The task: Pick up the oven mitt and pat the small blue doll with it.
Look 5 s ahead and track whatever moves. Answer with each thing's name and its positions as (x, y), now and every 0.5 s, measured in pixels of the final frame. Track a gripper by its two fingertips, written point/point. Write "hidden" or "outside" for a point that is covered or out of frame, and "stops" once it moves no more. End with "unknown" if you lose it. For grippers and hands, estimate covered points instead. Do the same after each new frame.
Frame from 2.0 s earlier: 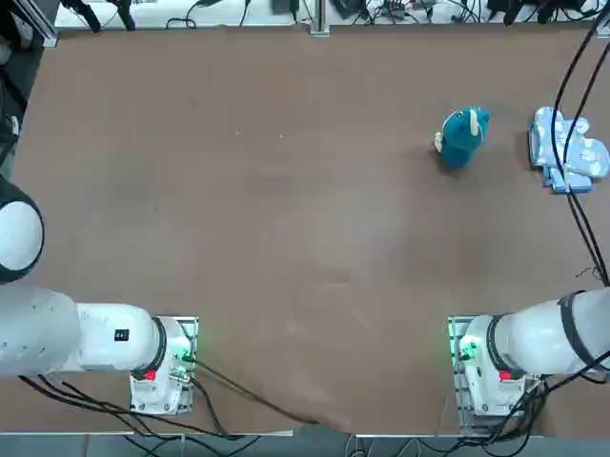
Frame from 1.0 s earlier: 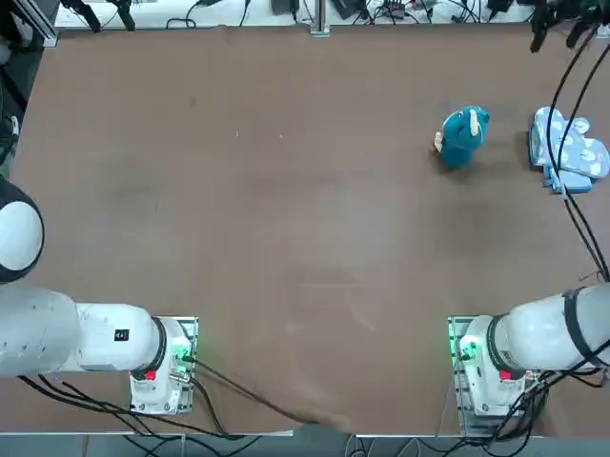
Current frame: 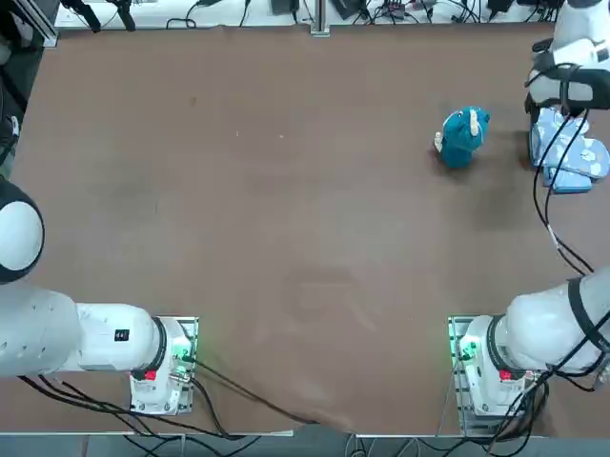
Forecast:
light blue patterned oven mitt: (570, 149) (570, 149) (570, 149) (571, 149) (573, 149) (573, 145) (567, 132) (557, 119) (536, 110) (507, 96) (508, 84)
right gripper: (534, 125)/(568, 122) (533, 140)/(565, 138) (536, 152)/(564, 150) (542, 153)/(558, 152) (550, 149)/(556, 149) (558, 136)/(564, 136) (561, 110)/(567, 110) (556, 88)/(562, 88) (539, 74)/(545, 75) (514, 62)/(520, 63) (516, 45)/(522, 46)

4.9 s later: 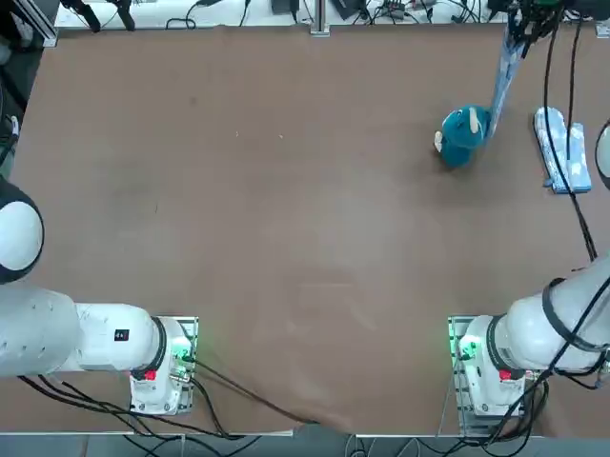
light blue patterned oven mitt: (505, 82) (518, 92) (512, 99) (503, 101) (511, 101) (518, 102) (493, 105) (531, 104) (570, 103) (606, 110) hidden
right gripper: (514, 42)/(519, 43) (522, 53)/(528, 54) (513, 61)/(518, 62) (504, 64)/(509, 65) (512, 64)/(518, 65) (520, 65)/(526, 66) (493, 69)/(498, 70) (530, 69)/(536, 70) (567, 69)/(573, 70) (605, 75)/(608, 76) (603, 111)/(608, 112)

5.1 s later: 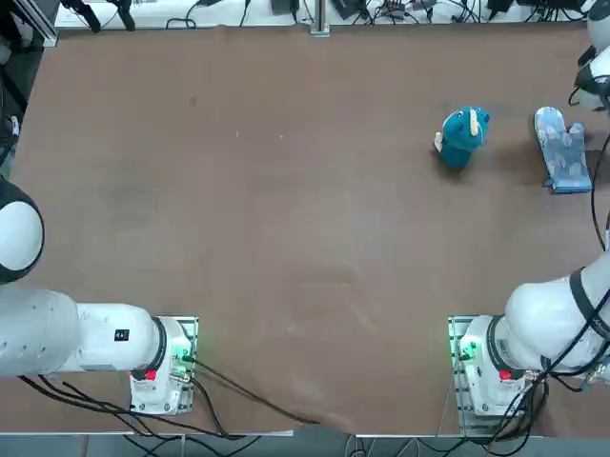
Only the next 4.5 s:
light blue patterned oven mitt: hidden (600, 146) (587, 150) (581, 151) stops
right gripper: (602, 120)/(608, 121) (575, 138)/(581, 138) (553, 143)/(561, 142) (538, 139)/(558, 137) (534, 112)/(566, 104) (543, 67)/(578, 51) (541, 30)/(578, 23) (536, 14)/(572, 10) (523, 22)/(559, 18) (514, 28)/(549, 24)

